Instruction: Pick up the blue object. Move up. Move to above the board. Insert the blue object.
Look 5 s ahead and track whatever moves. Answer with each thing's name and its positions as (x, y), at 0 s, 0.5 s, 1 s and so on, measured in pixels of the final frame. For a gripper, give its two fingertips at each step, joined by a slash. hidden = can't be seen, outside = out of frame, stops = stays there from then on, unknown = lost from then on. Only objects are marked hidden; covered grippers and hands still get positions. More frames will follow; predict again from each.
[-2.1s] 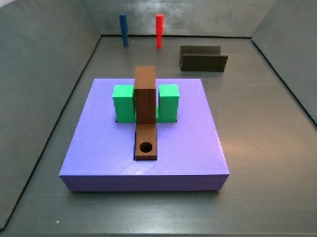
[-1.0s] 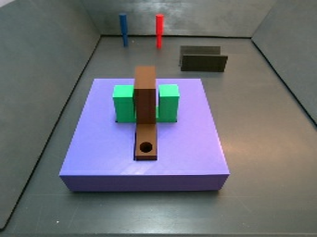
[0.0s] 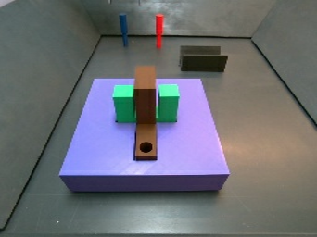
blue peg: (124, 30) (124, 30) (124, 30) (124, 30) (124, 30) (124, 29) (124, 28) (124, 24) (124, 18) (123, 12) hidden
gripper: (139, 4)/(111, 2) (134, 9)/(107, 8) (134, 11)/(107, 10) (134, 16)/(108, 15) (135, 20)/(109, 19) (130, 23)/(113, 22) (129, 20)/(118, 20) (130, 18)/(118, 17) (130, 19)/(118, 19) (128, 2)/(116, 2) outside

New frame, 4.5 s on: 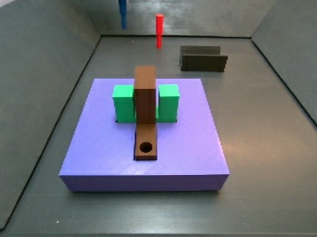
blue peg: (123, 12) hidden hidden hidden hidden hidden (143, 12) (140, 45) (137, 86) (138, 100) (145, 108)
gripper: (128, 2)/(116, 2) outside outside outside outside outside outside (158, 25)/(118, 26) (154, 72)/(118, 74) (149, 86)/(114, 89) (164, 95)/(132, 98)

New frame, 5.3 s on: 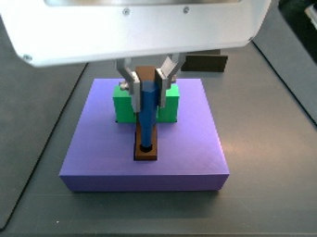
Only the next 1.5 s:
blue peg: (148, 113) (146, 116) (145, 121) (147, 126)
gripper: (162, 101)/(132, 105) (160, 103)/(129, 109) (158, 107)/(129, 114) (158, 118)/(131, 126)

